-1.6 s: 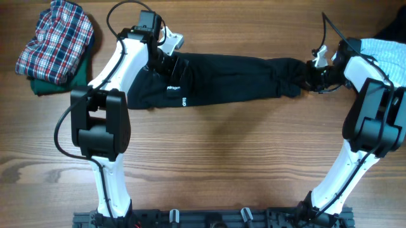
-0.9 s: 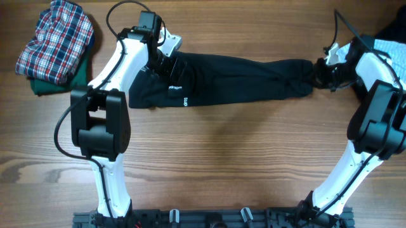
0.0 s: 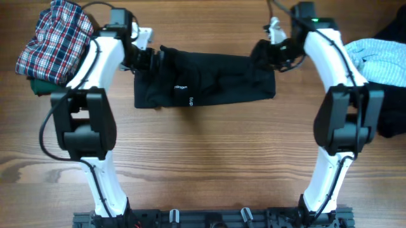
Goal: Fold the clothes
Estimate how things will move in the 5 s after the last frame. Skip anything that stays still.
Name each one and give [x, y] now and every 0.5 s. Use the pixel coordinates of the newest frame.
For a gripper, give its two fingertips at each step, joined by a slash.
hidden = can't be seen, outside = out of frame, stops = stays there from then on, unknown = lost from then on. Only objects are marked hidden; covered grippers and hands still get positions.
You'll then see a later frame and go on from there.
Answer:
black garment with white logo: [203, 78] [200, 78] [197, 79] [197, 79] [197, 79] [197, 79] [197, 79] [198, 79] [196, 77] [193, 76] [192, 76]
robot's left gripper: [138, 65]/[163, 67] [126, 64]/[152, 64] [128, 64]/[153, 64] [131, 64]/[156, 63] [131, 66]/[156, 65] [127, 74]/[150, 75] [137, 79]/[156, 82] [151, 85]/[162, 87] [155, 81]/[158, 82] [135, 83]/[138, 82] [125, 77]/[142, 75]
robot's right gripper: [251, 65]/[252, 65] [221, 67]/[232, 67] [214, 66]/[223, 66] [226, 70]/[227, 70] [210, 76]/[221, 75] [214, 53]/[239, 51] [234, 50]/[261, 51] [238, 46]/[264, 47] stops

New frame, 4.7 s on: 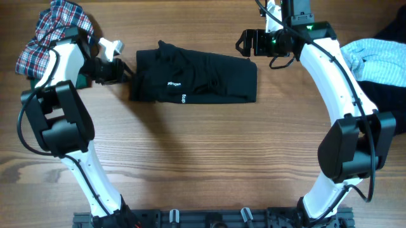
black garment with white logo: [192, 76] [192, 76] [192, 76] [192, 76] [192, 76] [198, 75] [184, 75] [180, 72] [181, 70] [193, 72] [198, 69]
robot's left gripper: [131, 79]/[137, 78] [126, 73]/[143, 71] [139, 69]/[152, 69] [134, 73]/[149, 73] [146, 74]/[160, 75] [162, 74]/[162, 74] [145, 77]/[145, 77] [137, 69]/[138, 69] [149, 62]/[149, 62] [172, 58]/[173, 59] [180, 51]/[181, 51]
robot's right gripper: [238, 46]/[264, 47] [238, 47]/[265, 48] [238, 48]/[265, 49] [238, 48]/[265, 49] [238, 48]/[265, 49] [238, 48]/[265, 48] [239, 49]/[266, 49] [245, 49]/[274, 50] [254, 61]/[254, 61] [231, 80]/[232, 80] [225, 83]/[225, 83]

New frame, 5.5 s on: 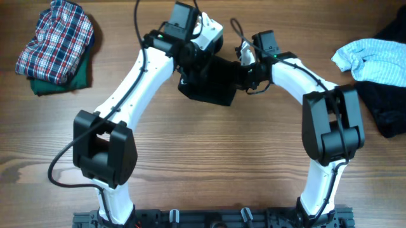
robot's left gripper: [207, 56]/[208, 56] [205, 57]/[206, 57] [201, 55]/[223, 75] [205, 60]/[226, 79] [183, 59]/[208, 71] [161, 45]/[187, 52] [138, 23]/[165, 28] [124, 26]/[152, 29] [119, 27]/[147, 29] [120, 29]/[148, 31] [116, 29]/[144, 31]
robot's right gripper: [222, 80]/[226, 82] [259, 34]/[272, 43] [268, 30]/[280, 40] [268, 37]/[278, 44] [264, 45]/[264, 45] [228, 64]/[228, 64] [210, 83]/[210, 83] [216, 88]/[216, 88] [229, 87]/[229, 87] [247, 77]/[247, 77] [228, 66]/[230, 66]

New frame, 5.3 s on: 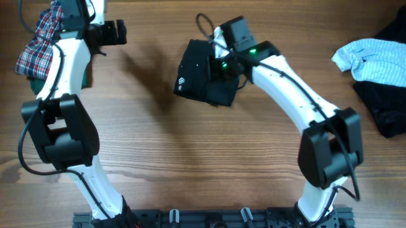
black garment with white logo: [209, 73] [212, 72] [215, 70] [221, 64] [227, 58] [233, 52] [233, 52] [233, 52] [230, 57] [220, 70] [215, 75]
robot's left gripper: [97, 32]/[126, 31] [96, 33]/[125, 33] [96, 34]/[125, 33] [97, 37]/[125, 36] [103, 38]/[130, 37] [164, 41]/[186, 49] [177, 39]/[196, 49] [134, 37]/[160, 40] [117, 42]/[143, 41] [111, 46]/[138, 45] [118, 57]/[142, 54]
robot's right gripper: [204, 74]/[205, 74] [206, 90]/[207, 90] [226, 83]/[226, 83] [254, 48]/[254, 48] [250, 41]/[265, 34] [239, 53]/[241, 52] [239, 56]/[240, 56] [241, 47]/[241, 47] [239, 57]/[239, 57] [222, 78]/[222, 78] [215, 72]/[218, 72]

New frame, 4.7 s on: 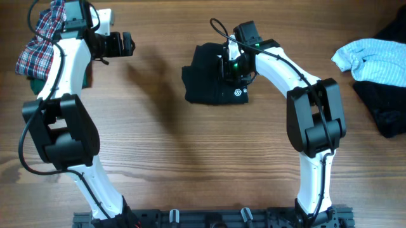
black garment with white logo: [215, 75] [215, 75] [215, 75] [215, 75] [216, 75] [222, 74] [225, 73] [215, 66] [206, 60] [192, 54] [164, 34]
robot's left gripper: [108, 49]/[135, 47] [126, 68]/[149, 63] [154, 90]/[174, 84] [168, 90]/[180, 86] [174, 84]/[183, 75] [202, 88]/[211, 73] [213, 84]/[214, 82] [204, 75]/[204, 75] [196, 64]/[197, 64] [182, 54]/[183, 54] [159, 30]/[160, 30]
robot's right gripper: [220, 79]/[220, 79] [205, 59]/[219, 59] [221, 44]/[238, 44] [230, 33]/[248, 33] [233, 38]/[250, 39] [247, 39]/[264, 42] [247, 40]/[264, 42] [250, 40]/[269, 41] [255, 36]/[277, 37] stops

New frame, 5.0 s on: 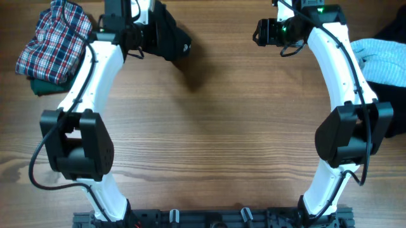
black garment with white logo: [164, 34] [127, 30] [90, 25] [70, 22] [72, 21] [69, 22] [58, 27] [46, 30] [50, 33] [55, 35] [55, 35]
robot's left gripper: [159, 30]/[160, 30] [114, 24]/[115, 24] [72, 16]/[73, 16] [55, 19]/[56, 19] [61, 15]/[62, 16] [59, 19]/[60, 20] [42, 32]/[43, 32] [26, 35]/[28, 36] outside/[26, 32] [26, 27]/[26, 27] [44, 20]/[44, 20]
robot's right gripper: [255, 38]/[277, 39] [255, 37]/[277, 38] [255, 38]/[277, 39] [255, 39]/[277, 41] [255, 39]/[277, 41] [255, 39]/[277, 41] [255, 34]/[276, 39] [254, 31]/[275, 36] stops

